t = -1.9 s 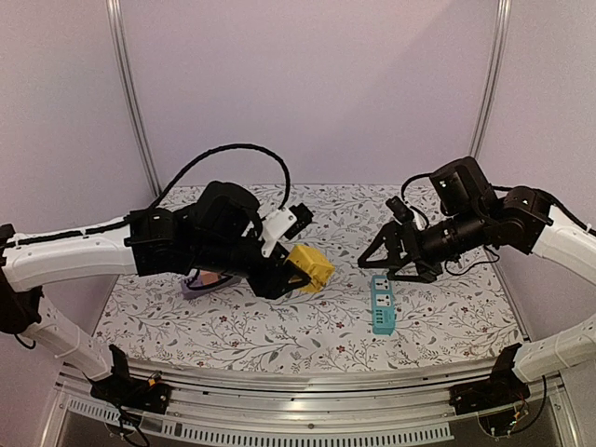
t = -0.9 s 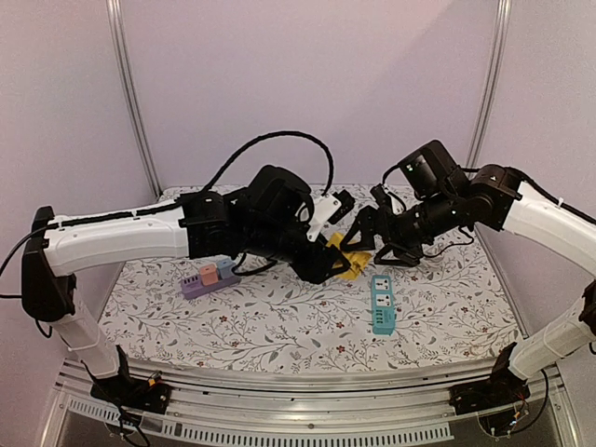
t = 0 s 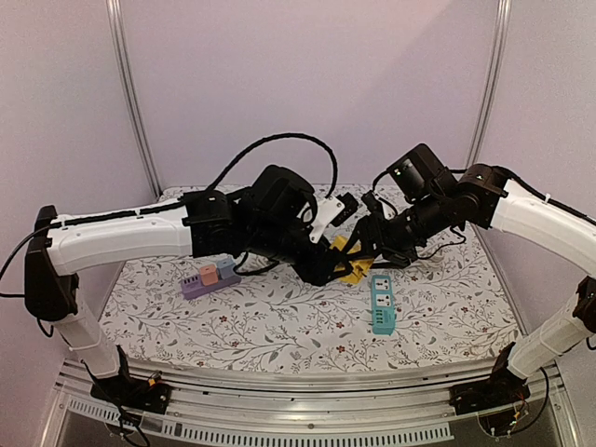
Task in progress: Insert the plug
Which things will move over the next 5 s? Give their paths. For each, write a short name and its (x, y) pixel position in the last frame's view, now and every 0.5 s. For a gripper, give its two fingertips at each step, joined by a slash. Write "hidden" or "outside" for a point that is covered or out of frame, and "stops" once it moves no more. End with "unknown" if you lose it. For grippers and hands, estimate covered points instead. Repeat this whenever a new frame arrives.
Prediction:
yellow cube plug adapter: (351, 260) (352, 259) (355, 247) (362, 222) (350, 217) (330, 230) (309, 238) (304, 238) (306, 239) (306, 243) (299, 247)
robot's left gripper: (333, 252)/(350, 269) (322, 239)/(347, 265) (269, 214)/(304, 225) (226, 216)/(254, 198) (209, 227)/(229, 200) (256, 228)/(273, 199) (282, 243)/(301, 214) (289, 244)/(305, 215) (296, 252)/(307, 233) (297, 256)/(310, 235) (298, 255)/(309, 237)
robot's right gripper: (342, 258)/(364, 265) (343, 259)/(365, 266) (353, 247)/(375, 250) (362, 231)/(381, 224) (349, 227)/(367, 213) (325, 248)/(340, 227) (309, 253)/(324, 230) (303, 254)/(318, 231) (307, 257)/(322, 231) (302, 261)/(317, 233) (301, 262)/(316, 234)

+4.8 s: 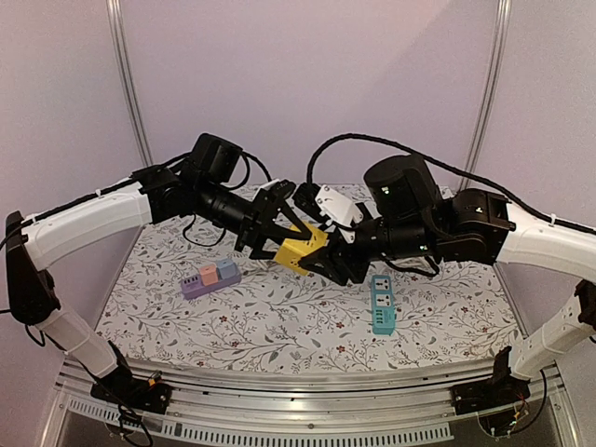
yellow cube plug adapter: (301, 248) (291, 252) (273, 264) (246, 277) (232, 283) (229, 284) (231, 284) (232, 287) (227, 294) (224, 293) (219, 294)
teal power strip: (383, 305) (383, 305) (383, 305) (383, 305) (359, 297) (347, 284) (344, 277) (344, 277) (344, 277) (334, 278) (319, 289)
bundled white power cord: (416, 258) (416, 258) hidden hidden (416, 258) (416, 258) (416, 258) (416, 258) (416, 258) (411, 258) (399, 261)
robot's left gripper: (298, 255)/(309, 237) (286, 253)/(302, 239) (265, 268)/(285, 256) (237, 283)/(259, 267) (222, 291)/(243, 273) (213, 292)/(234, 274) (224, 285)/(247, 270) (223, 290)/(247, 277) (217, 299)/(242, 287) (213, 296)/(237, 284) (211, 295)/(235, 282)
robot's right gripper: (301, 263)/(315, 235) (320, 260)/(355, 227) (380, 261)/(420, 253) (376, 296)/(413, 293) (341, 311)/(375, 315) (287, 278)/(318, 286) (361, 278)/(384, 250) (378, 279)/(384, 248) (364, 273)/(366, 249) (362, 272)/(363, 263) (340, 295)/(342, 285)

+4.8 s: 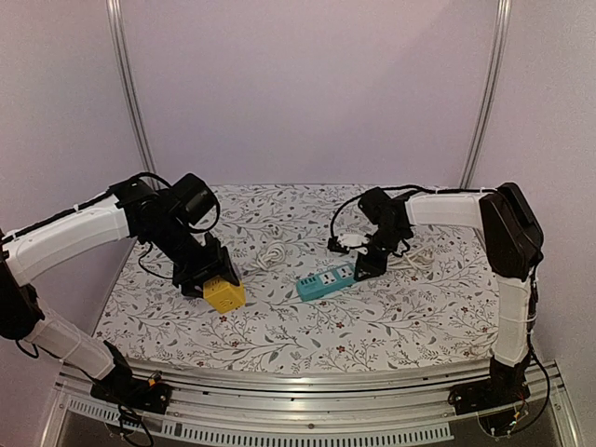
yellow cube plug adapter: (223, 292) (214, 296) (217, 298) (209, 305) (201, 312) (205, 311) (216, 299) (228, 304) (250, 317) (258, 321) (253, 323)
teal power strip: (329, 280) (307, 300) (303, 304) (301, 302) (299, 301) (273, 321) (260, 335) stops
bundled white power cord: (406, 259) (390, 264) (386, 264) (384, 266) (382, 269) (365, 296) (359, 306) stops
robot's left gripper: (214, 296)/(238, 284) (205, 300)/(228, 286) (209, 300)/(233, 287) (201, 309)/(225, 295) (191, 318)/(214, 303) (194, 318)/(218, 305) (207, 300)/(231, 292) (218, 306)/(243, 298) (239, 320)/(265, 312) (247, 323)/(273, 316) (242, 325)/(268, 318)
robot's right gripper: (356, 280)/(358, 272) (317, 302)/(322, 293) (316, 314)/(327, 283) (321, 301)/(321, 270) (319, 306)/(319, 285) (299, 324)/(304, 307) (290, 341)/(302, 314) (297, 333)/(313, 298) (338, 311)/(364, 277) (364, 309)/(393, 278) (370, 311)/(400, 280)

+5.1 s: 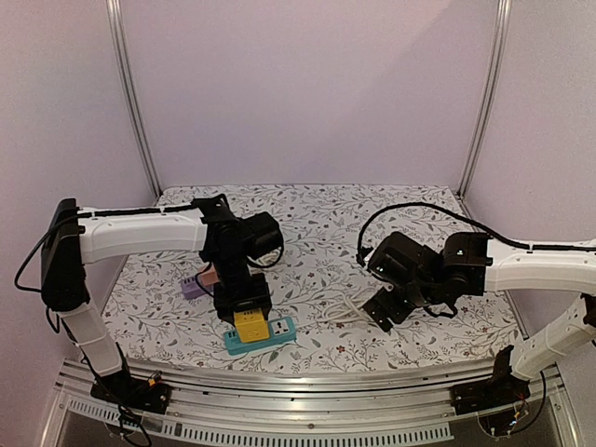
yellow cube plug adapter: (251, 323) (254, 324) (254, 324) (255, 326) (258, 330) (260, 331) (260, 331) (263, 330) (263, 329) (259, 325) (258, 322)
robot's left gripper: (239, 325)/(266, 319) (243, 325)/(269, 320) (242, 326)/(269, 321) (244, 328)/(270, 321) (246, 330)/(272, 325) (247, 331)/(273, 327) (246, 333)/(272, 329) (249, 330)/(275, 327) (249, 330)/(275, 327) (235, 326)/(277, 324) (209, 287)/(254, 280)
robot's right gripper: (371, 311)/(401, 281) (371, 312)/(402, 282) (373, 314)/(404, 285) (376, 316)/(407, 287) (380, 320)/(411, 290) (384, 320)/(416, 291) (393, 321)/(426, 293) (393, 317)/(426, 290) (392, 317)/(426, 290) (389, 304)/(423, 277) (383, 285)/(419, 257)

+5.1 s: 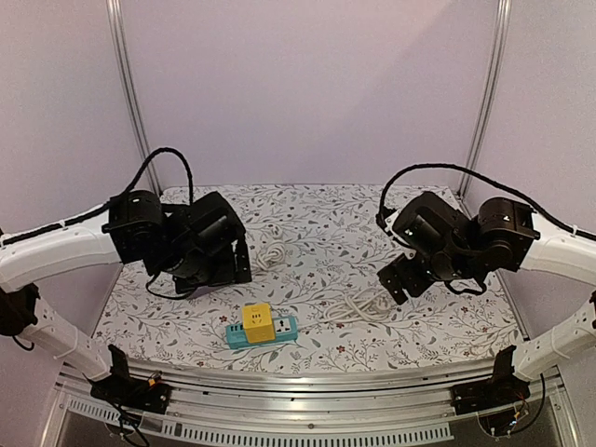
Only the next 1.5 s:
robot's left gripper: (204, 280)/(249, 272) (115, 199)/(157, 184) (85, 211)/(126, 204) (91, 211)/(132, 205)
robot's right gripper: (382, 281)/(418, 252) (396, 193)/(436, 185) (433, 195)/(470, 198) (438, 185)/(475, 191)

